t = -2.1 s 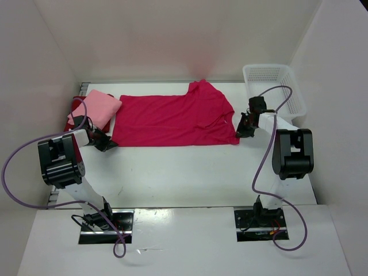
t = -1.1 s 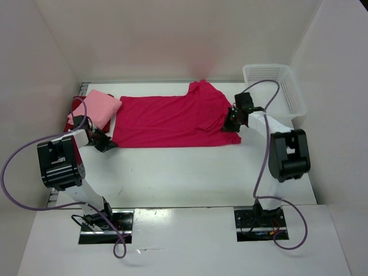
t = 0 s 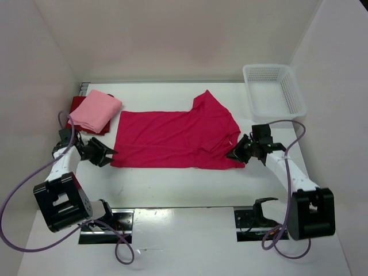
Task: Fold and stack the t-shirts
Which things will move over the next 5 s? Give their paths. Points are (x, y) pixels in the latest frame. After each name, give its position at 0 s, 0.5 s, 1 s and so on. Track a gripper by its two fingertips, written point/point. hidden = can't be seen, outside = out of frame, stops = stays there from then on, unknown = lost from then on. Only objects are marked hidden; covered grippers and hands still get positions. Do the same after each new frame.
robot's left gripper: (114, 159)/(117, 153) (141, 147)/(141, 147) (138, 151)/(138, 151) (135, 150)/(135, 150) (134, 145)/(134, 145) (143, 148)/(143, 148) stops
robot's right gripper: (226, 155)/(226, 156) (210, 145)/(214, 147) (208, 150)/(212, 152) (205, 138)/(205, 138) (201, 129)/(203, 130) (213, 145)/(213, 145) (212, 137)/(212, 137) (209, 131)/(209, 131) (210, 140)/(210, 140) (201, 134)/(201, 134) (201, 130)/(203, 130)

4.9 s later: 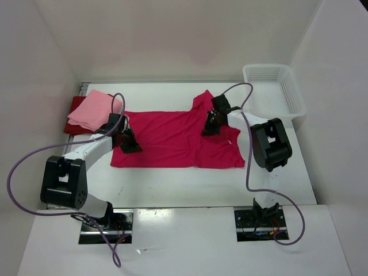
crimson t-shirt: (181, 137) (181, 137) (181, 145) (181, 149) stops
robot's left gripper: (141, 150)/(141, 150) (152, 155)/(152, 155) (152, 169)/(152, 169) (148, 167)/(150, 166) (125, 123)/(130, 120) (118, 122)/(124, 118) (122, 121)/(122, 121) stops
robot's right gripper: (202, 135)/(202, 135) (204, 153)/(204, 153) (207, 171)/(207, 171) (209, 172)/(209, 172) (204, 140)/(204, 140) (202, 138)/(202, 138) (208, 115)/(208, 115) (199, 114)/(199, 114) (188, 104)/(189, 104) (208, 95)/(214, 96) (206, 101)/(211, 102)

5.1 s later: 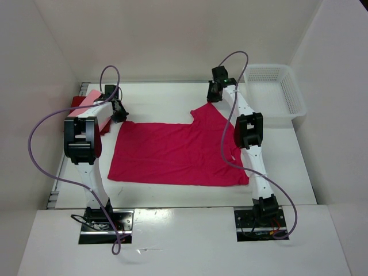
crimson t-shirt: (181, 151) (181, 151) (180, 154) (179, 160) stops
robot's left gripper: (124, 120)/(124, 120) (123, 121)/(123, 121) (117, 123)/(117, 123) (117, 131)/(117, 131) (113, 150)/(115, 147) (130, 141)/(133, 138) (132, 150)/(133, 148) (132, 155)/(133, 153) (127, 150)/(129, 148) (140, 145)/(142, 143) (141, 149)/(143, 148)
robot's right gripper: (208, 102)/(209, 102) (211, 105)/(211, 105) (227, 125)/(227, 125) (234, 147)/(234, 147) (235, 166)/(237, 167) (219, 151)/(220, 152) (203, 157)/(206, 157) (207, 161)/(207, 161) (198, 177)/(198, 177) (201, 167)/(208, 166) (200, 170)/(207, 169)

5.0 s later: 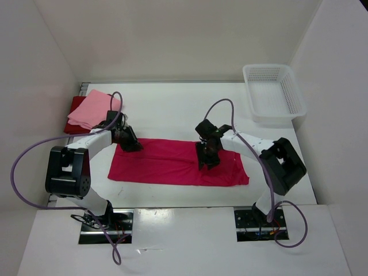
robot's right gripper: (200, 169)/(207, 169) (202, 172)/(202, 172) (195, 175)/(199, 175) (208, 170)/(213, 171) (207, 165)/(211, 166) (209, 171)/(213, 173) (206, 171)/(209, 172) (205, 168)/(207, 168) (203, 173)/(203, 173) (200, 178)/(205, 180) (213, 164)/(213, 164)

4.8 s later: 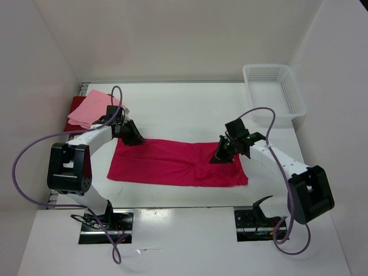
crimson t-shirt: (177, 163) (177, 163) (177, 163) (177, 163) (177, 163) (178, 160) (178, 159) (178, 159) (171, 148) (165, 137) (164, 136)
robot's left gripper: (143, 143)/(145, 142) (141, 146)/(143, 145) (139, 147)/(140, 145) (138, 146)/(140, 144) (141, 146)/(142, 144) (135, 142)/(137, 141) (131, 143)/(132, 141) (142, 130)/(142, 130) (146, 133)/(146, 133) (142, 140)/(146, 138) (135, 139)/(136, 139)
robot's right gripper: (209, 162)/(209, 162) (215, 170)/(215, 170) (208, 180)/(208, 180) (209, 173)/(209, 173) (234, 144)/(238, 148) (238, 144)/(238, 144) (238, 139)/(242, 144) (218, 146)/(218, 146) (207, 144)/(207, 144) (177, 86)/(182, 88) (177, 151)/(184, 153)

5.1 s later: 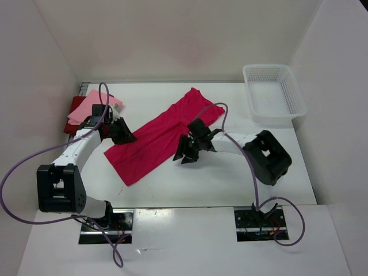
crimson t-shirt: (164, 136) (173, 142) (184, 146) (188, 147) (186, 144) (183, 142) (181, 141) (181, 141) (181, 141) (183, 132) (184, 127)
robot's left gripper: (135, 140)/(136, 139) (134, 138)/(137, 137) (151, 124)/(158, 121) (173, 112)/(177, 111) (178, 107)/(178, 107) (149, 111)/(158, 105) (143, 172)/(151, 168) (147, 188)/(156, 184) (154, 189)/(154, 189) (156, 153)/(156, 153) (161, 125)/(161, 125)
robot's right gripper: (174, 159)/(181, 162) (163, 155)/(163, 155) (202, 158)/(208, 161) (202, 154)/(209, 158) (202, 152)/(208, 155) (204, 152)/(210, 155) (199, 181)/(205, 183) (198, 191)/(203, 193) (198, 194)/(198, 194) (203, 163)/(203, 163) (205, 131)/(205, 131)

